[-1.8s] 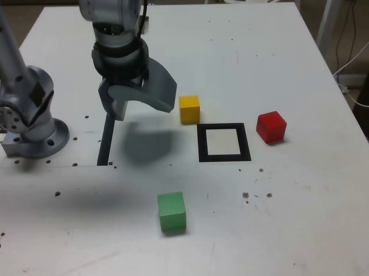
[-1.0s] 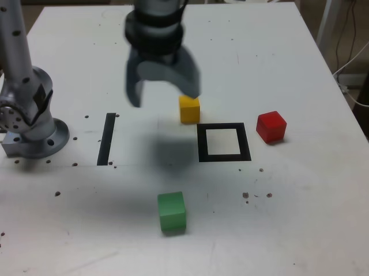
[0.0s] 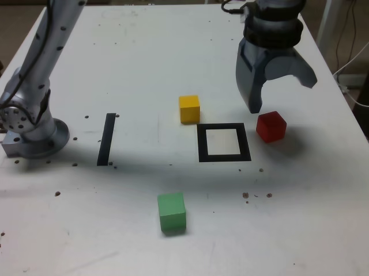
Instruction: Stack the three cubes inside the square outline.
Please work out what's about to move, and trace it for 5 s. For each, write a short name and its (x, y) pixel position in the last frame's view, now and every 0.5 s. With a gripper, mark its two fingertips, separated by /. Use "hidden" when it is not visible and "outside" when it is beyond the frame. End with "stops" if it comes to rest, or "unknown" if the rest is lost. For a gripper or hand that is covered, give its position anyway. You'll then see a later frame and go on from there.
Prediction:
red cube: (272, 127) (272, 127) (272, 127) (271, 127) (266, 128) (263, 128) (263, 128) (263, 128) (265, 128) stops
gripper: (301, 99)/(254, 104) (291, 117)/(248, 121) (284, 125)/(255, 129) (281, 130)/(256, 133) (273, 126)/(256, 128) (263, 106)/(234, 110) (286, 93)/(238, 103) (293, 114)/(247, 120) (297, 126)/(254, 131) (286, 131)/(255, 135) (279, 134)/(256, 137)

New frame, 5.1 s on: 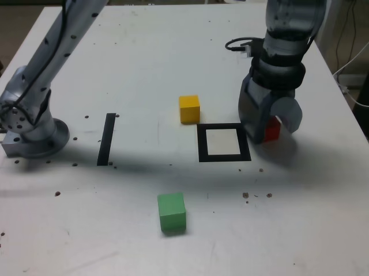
red cube: (268, 128) (249, 120) (230, 113) (222, 126) (225, 130) (227, 133) (223, 133) stops
gripper: (279, 133)/(258, 137) (261, 128)/(252, 130) (230, 120)/(220, 121) (223, 133)/(213, 134) (228, 137)/(216, 138) (238, 140)/(217, 141) (257, 132)/(210, 134) (241, 103)/(192, 107) (213, 96)/(172, 98) (205, 116)/(174, 116) (190, 117)/(179, 117)

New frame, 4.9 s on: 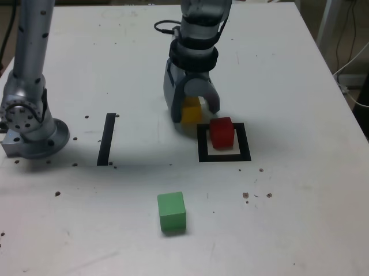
yellow cube: (191, 109) (193, 106) (202, 86) (225, 103) (224, 111) (223, 117) stops
gripper: (192, 117)/(179, 117) (184, 115)/(180, 115) (200, 93)/(195, 93) (219, 111)/(214, 111) (223, 118)/(218, 118) (223, 125)/(213, 125) (253, 123)/(206, 122) (257, 109)/(206, 111) (221, 112)/(164, 113) (201, 161)/(139, 161) (196, 193)/(136, 191)

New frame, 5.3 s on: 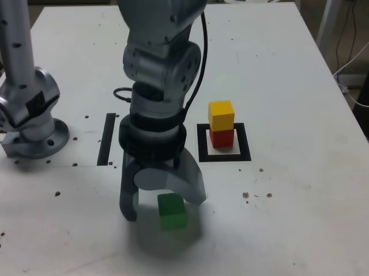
green cube: (172, 212) (171, 213) (170, 214) (177, 168) (184, 121) (194, 93) (213, 96) (222, 98) stops
gripper: (195, 210)/(137, 207) (176, 213)/(143, 211) (185, 226)/(152, 224) (166, 218)/(154, 218) (185, 143)/(174, 142) (197, 109)/(187, 108) (214, 103)/(205, 103) (232, 114)/(212, 113) (243, 112)/(213, 112) (257, 104)/(204, 104) (257, 102)/(201, 101)

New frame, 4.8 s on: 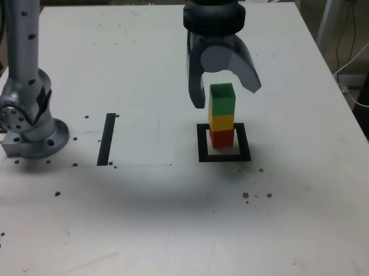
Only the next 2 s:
gripper: (258, 99)/(203, 100) (245, 90)/(189, 90) (174, 84)/(117, 75) (135, 115)/(82, 104) (139, 120)/(87, 111)

